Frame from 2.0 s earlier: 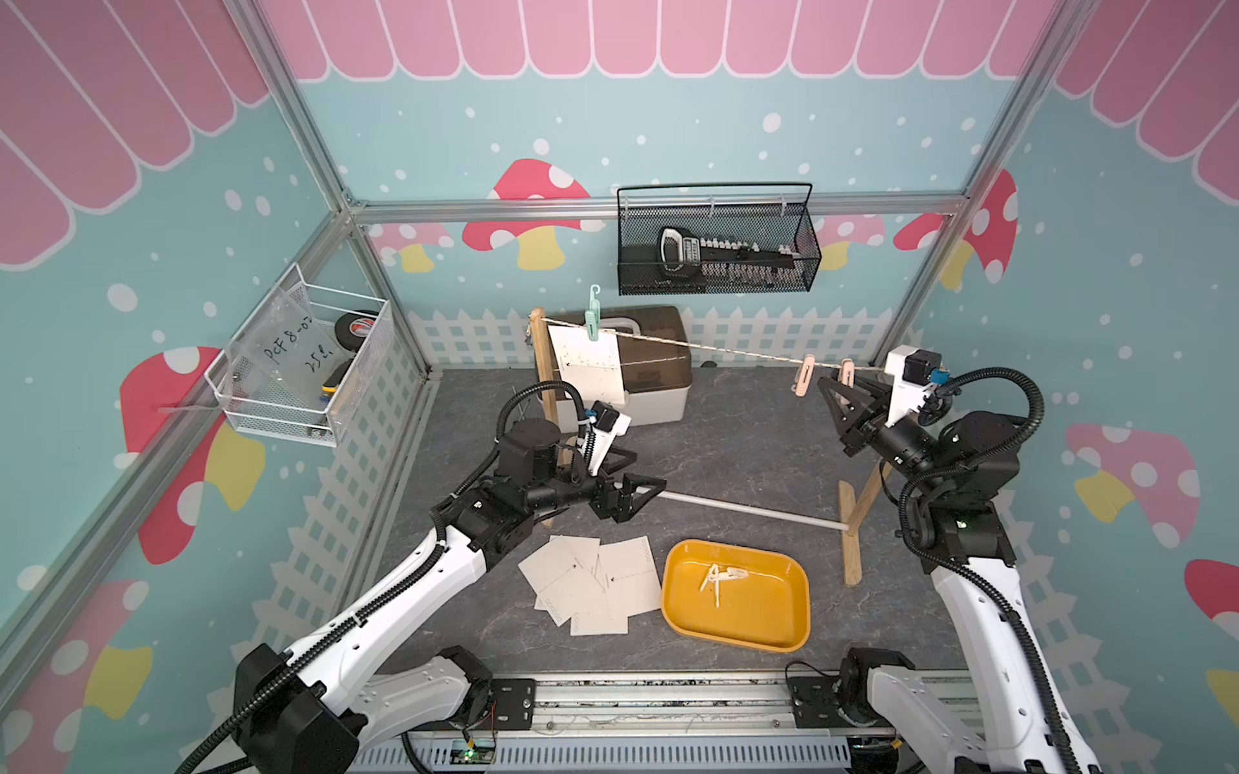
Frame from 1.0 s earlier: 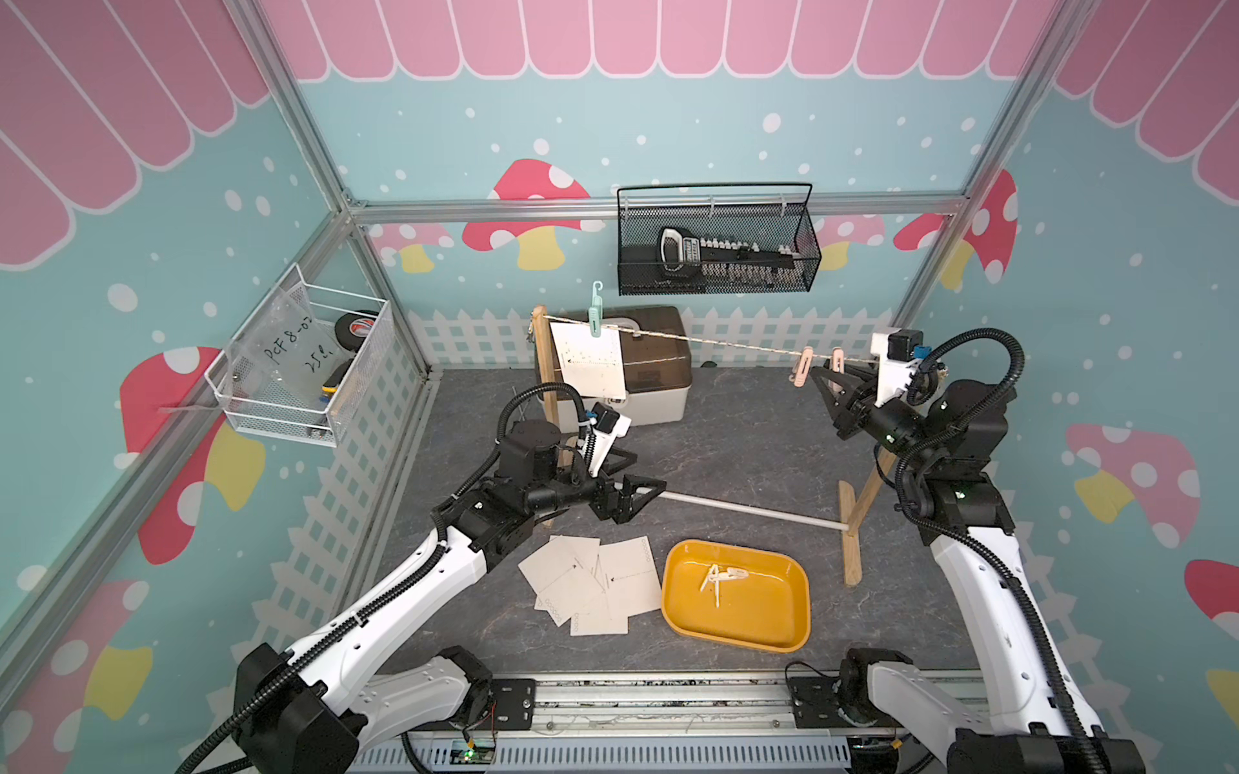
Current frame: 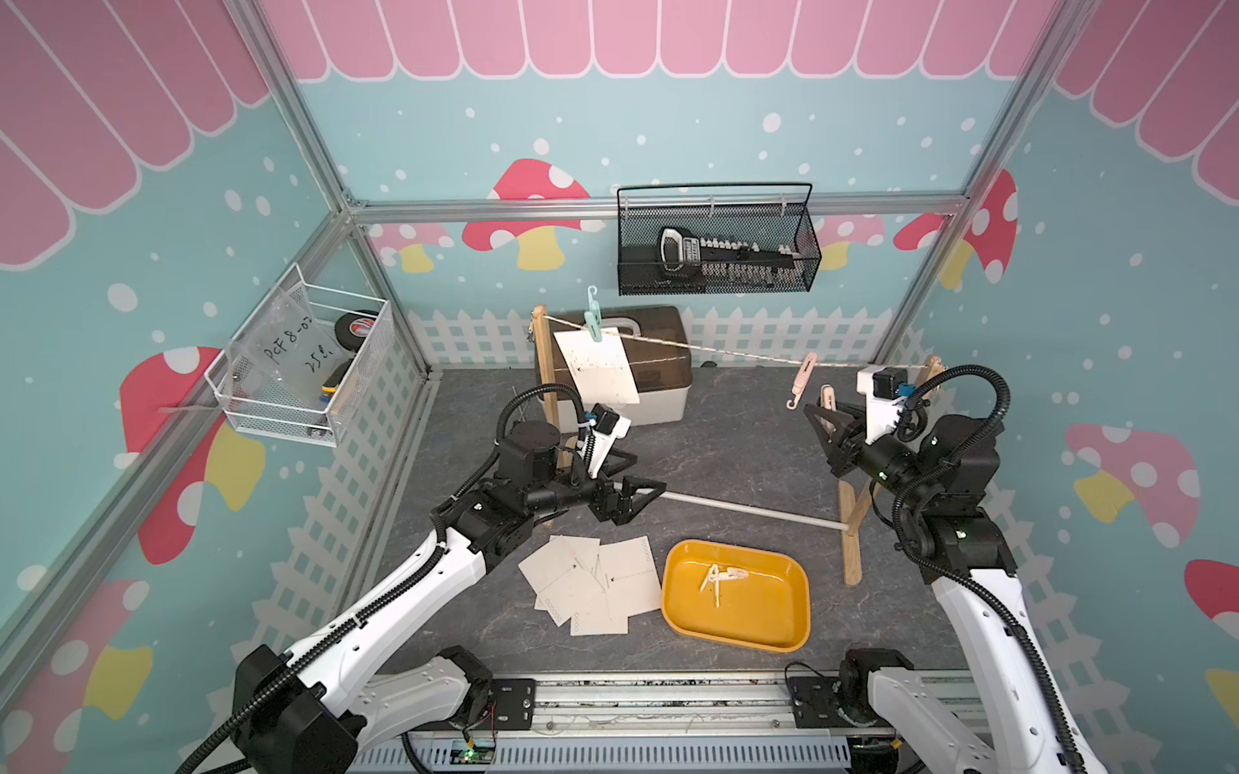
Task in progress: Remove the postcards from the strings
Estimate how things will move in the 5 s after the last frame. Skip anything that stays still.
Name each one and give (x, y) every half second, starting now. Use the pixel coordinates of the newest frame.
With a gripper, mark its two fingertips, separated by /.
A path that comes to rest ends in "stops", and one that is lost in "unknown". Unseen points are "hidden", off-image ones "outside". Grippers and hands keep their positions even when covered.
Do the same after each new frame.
pink clothespin: (829, 402) (802, 426) (759, 501) (761, 574) (766, 615) stops
robot's left gripper: (637, 460)/(664, 487) (637, 460)/(664, 488) (637, 459)/(664, 487) (637, 459)/(663, 488) (637, 459)/(663, 488) (637, 459)/(663, 488) (650, 470)/(674, 505) (707, 491)/(722, 544) stops
robot's right gripper: (806, 407)/(815, 403) (792, 427)/(794, 426) (751, 503)/(753, 502) (745, 525)/(753, 522) (751, 520)/(763, 516) (769, 469)/(797, 455) (776, 434)/(809, 413) (796, 403)/(826, 382) (793, 376)/(819, 360) (789, 363)/(807, 350) (790, 359)/(797, 353)

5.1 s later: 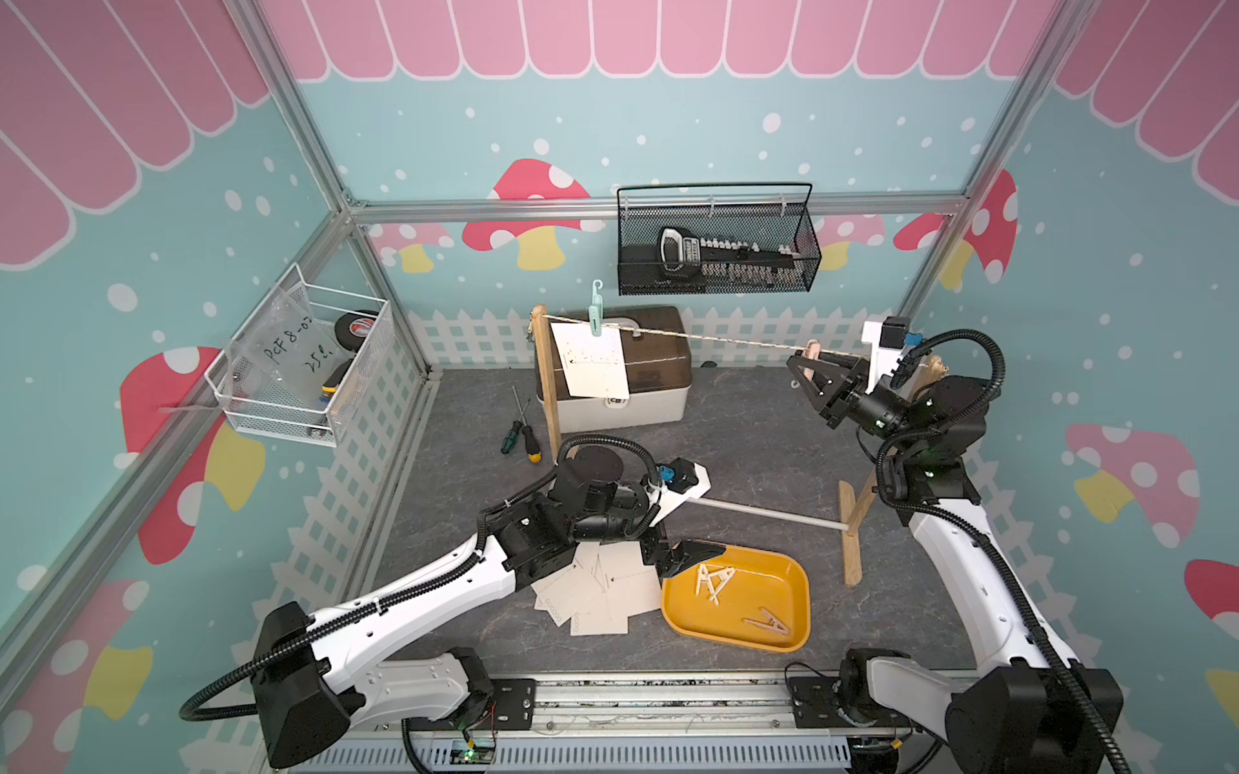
pink clothespin: (811, 360) (809, 362) (803, 365) (802, 363) (800, 362) (799, 363) (798, 364) (797, 368) (796, 373) (796, 373) (780, 381)
robot's right gripper: (791, 359)/(796, 354) (788, 362)/(792, 357) (779, 368)/(784, 362) (778, 366)/(786, 354) (773, 369)/(777, 361) (769, 372)/(775, 360) (768, 378)/(773, 362) (769, 379)/(772, 366) (770, 377)/(772, 369) (770, 377)/(772, 369) (755, 387)/(757, 379)

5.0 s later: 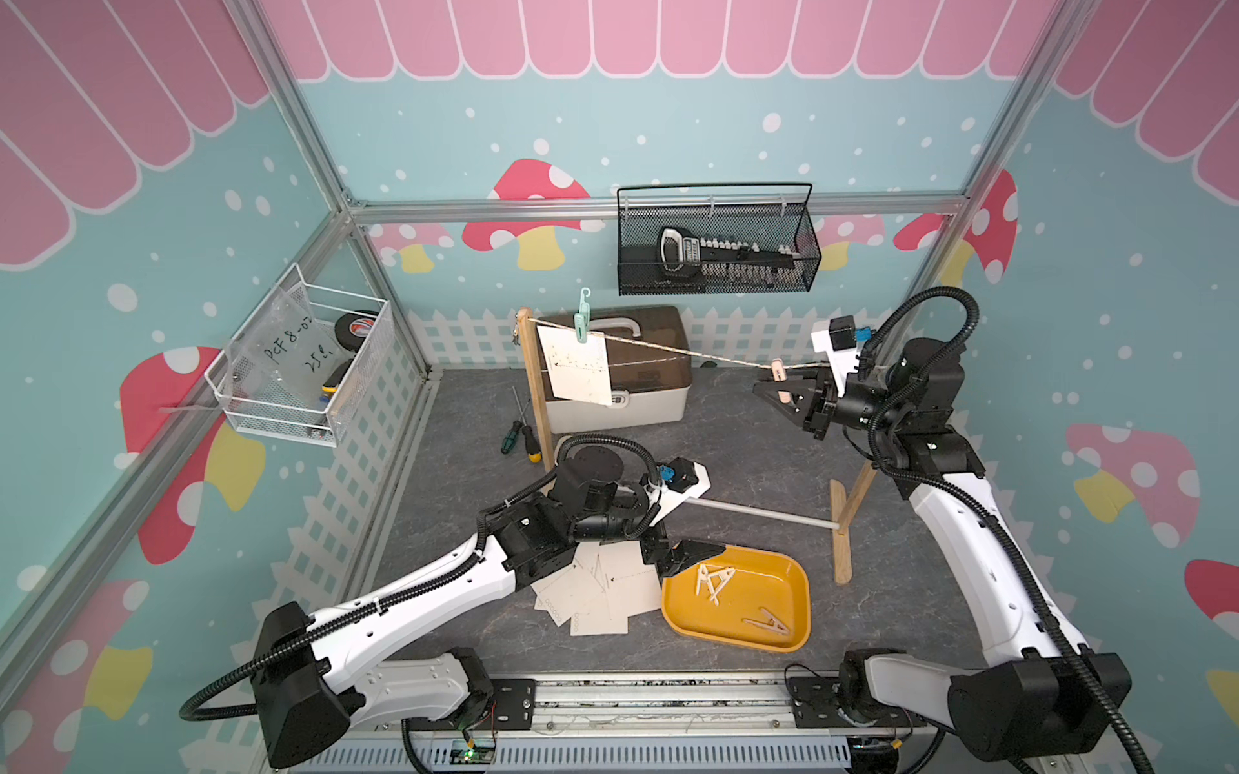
pink clothespin: (780, 381) (771, 387) (771, 378) (772, 365) (772, 365) (772, 364) (772, 364) (772, 366) (772, 368) (768, 370) (753, 390)

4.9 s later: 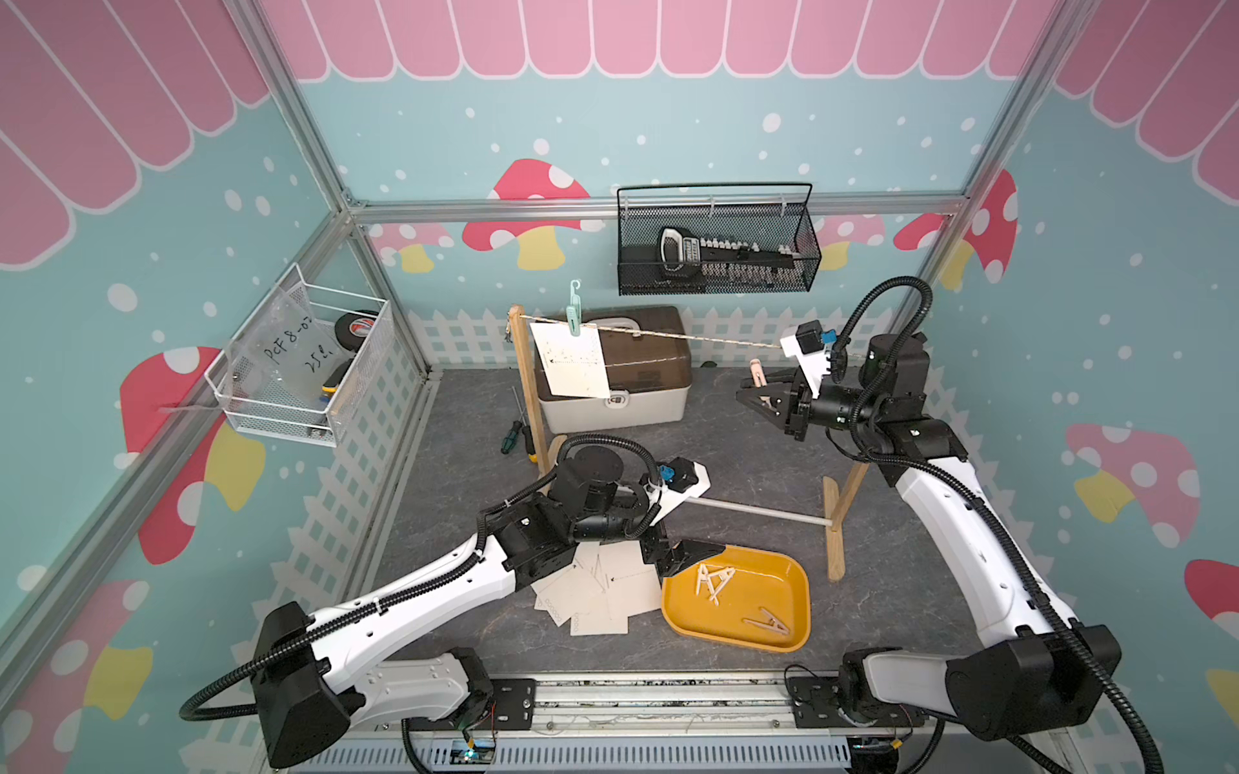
pink clothespin: (759, 381) (732, 427) (707, 503) (697, 556) (699, 563) (709, 592) (736, 625) stops
robot's left gripper: (706, 490)/(723, 548) (686, 470)/(712, 528) (583, 414)/(622, 427) (584, 437)/(604, 427) (578, 432)/(595, 419) (575, 430)/(593, 417) (575, 429)/(593, 417) (573, 424)/(588, 412) (573, 406)/(581, 396) (574, 397)/(583, 386) (578, 384)/(583, 374)
robot's right gripper: (738, 394)/(741, 387) (716, 435)/(720, 428) (696, 523)/(701, 516) (701, 574)/(706, 566) (712, 585)/(717, 576) (713, 593)/(723, 573) (710, 572)/(720, 549) (629, 441)/(647, 406) (568, 362)/(594, 322) (562, 343)/(585, 312) (557, 335)/(579, 305)

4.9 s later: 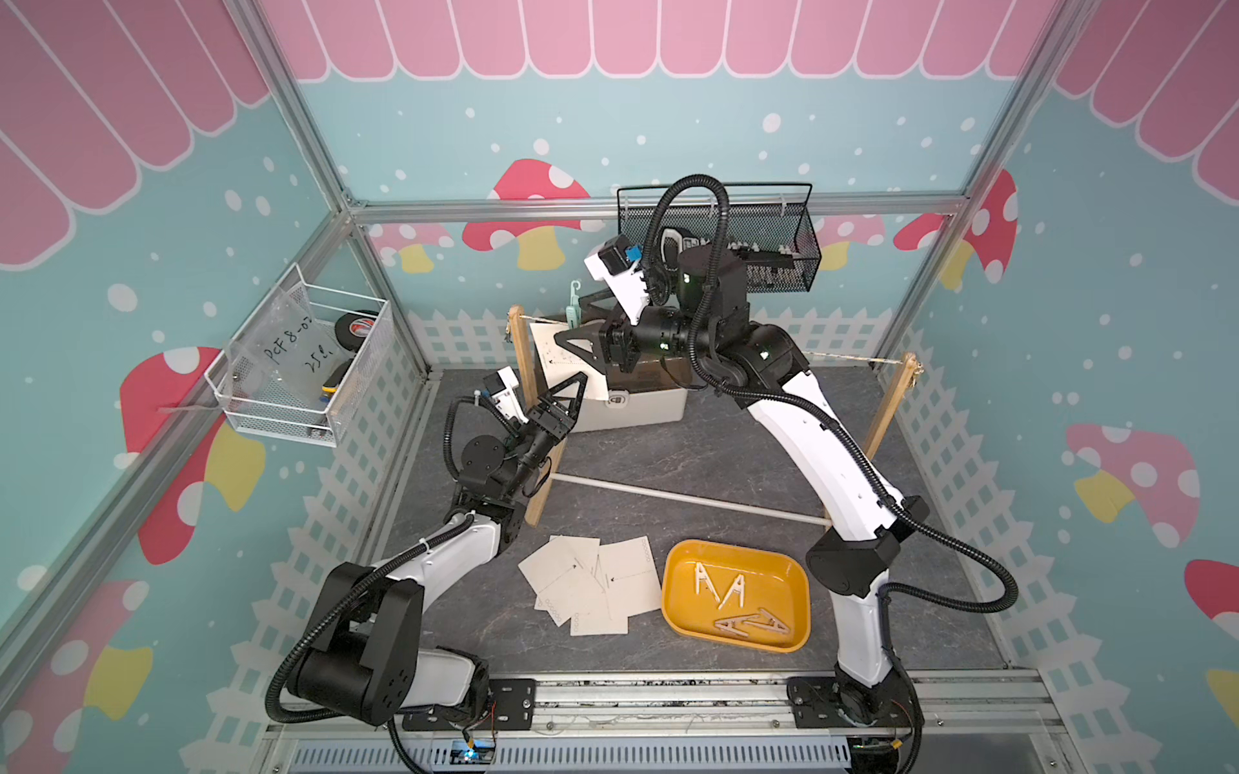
teal clothespin with hook: (573, 310) (573, 308) (574, 309) (575, 311) (575, 310) (575, 308) (577, 309) (574, 312) (572, 312) (573, 296) (598, 263)
robot's left gripper: (577, 387)/(584, 376) (576, 386)/(579, 380) (571, 392)/(572, 389) (563, 386)/(563, 386) (561, 386)/(561, 386) (568, 385)/(568, 384) (569, 385)/(569, 385) (569, 385)/(569, 385) (568, 385)/(568, 385) (569, 390)/(568, 390) (571, 400)/(571, 399)
robot's right gripper: (557, 337)/(579, 306) (565, 322)/(586, 299) (557, 328)/(567, 314) (557, 327)/(566, 313) (561, 321)/(575, 304) (566, 312)/(583, 294) (563, 319)/(580, 301) (565, 319)/(574, 308) (562, 316)/(567, 309) (565, 296)/(571, 289) (584, 262)/(592, 254)

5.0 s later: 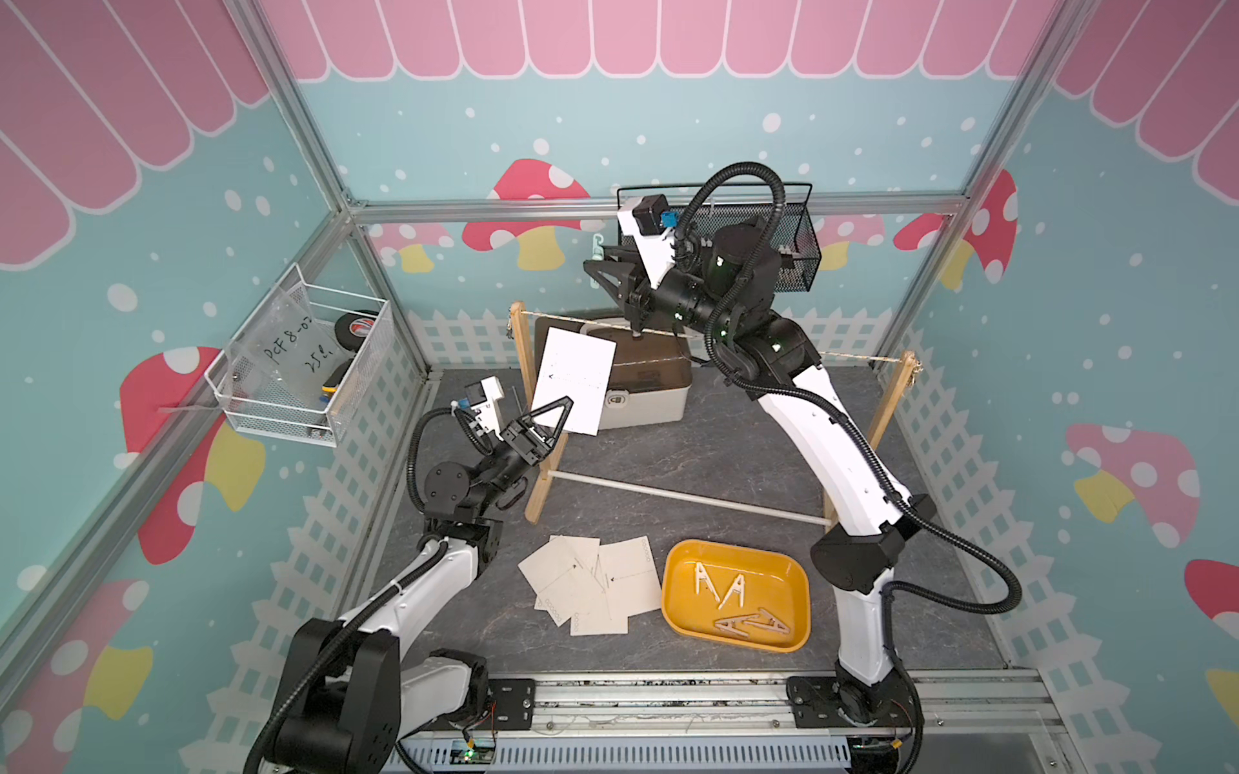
teal clothespin with hook: (600, 261) (670, 387) (720, 501) (738, 563) (745, 577) (745, 578) (753, 582) stops
white postcard: (573, 381) (574, 449) (583, 528) (585, 575) (579, 580) (572, 579) (566, 586) stops
robot's left gripper: (571, 401)/(571, 401) (568, 436)/(568, 436) (573, 541)/(574, 540) (580, 580)/(582, 580) (579, 585)/(580, 585) (573, 583)/(584, 584) (556, 568)/(578, 572) (527, 520)/(560, 529) (470, 460)/(511, 450) (450, 473)/(487, 453) (460, 456)/(498, 444)
robot's right gripper: (587, 263)/(594, 255) (680, 376)/(688, 368) (713, 503)/(720, 499) (728, 564)/(736, 561) (736, 579)/(751, 574) (736, 575)/(761, 566) (739, 559)/(765, 550) (749, 539)/(779, 529) (781, 495)/(819, 488) (779, 488)/(814, 477) (784, 476)/(818, 468)

